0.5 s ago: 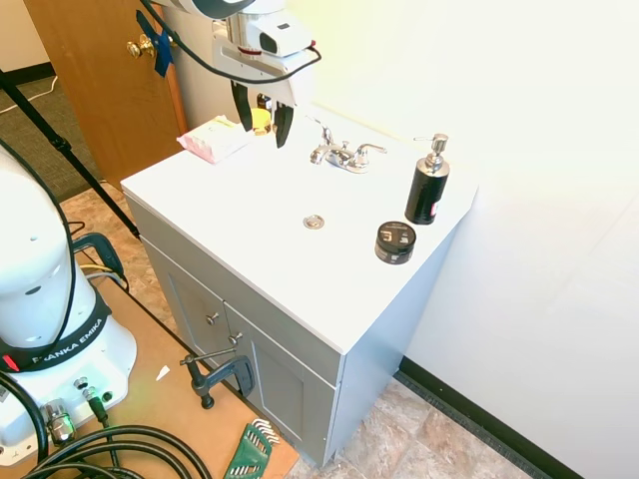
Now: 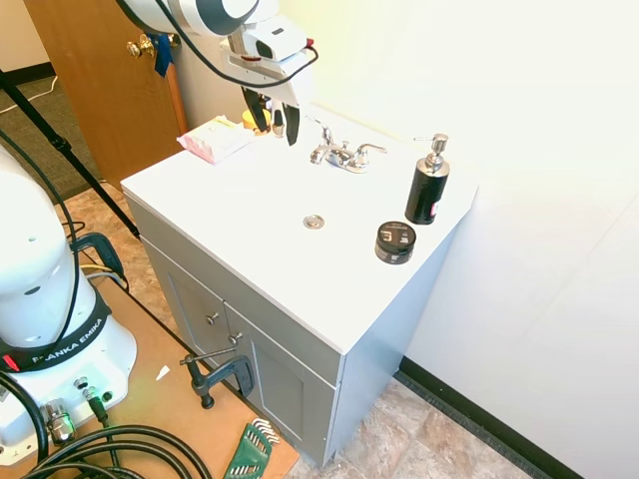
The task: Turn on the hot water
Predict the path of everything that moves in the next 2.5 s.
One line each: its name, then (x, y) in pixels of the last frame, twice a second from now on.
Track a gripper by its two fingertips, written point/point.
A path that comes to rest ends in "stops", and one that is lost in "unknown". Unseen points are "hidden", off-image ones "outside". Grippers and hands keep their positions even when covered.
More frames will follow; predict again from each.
gripper: (291, 140)/(263, 126) (327, 116)/(303, 109) (335, 109)/(312, 105) (335, 116)/(313, 113) (332, 129)/(312, 124) (327, 135)/(306, 127)

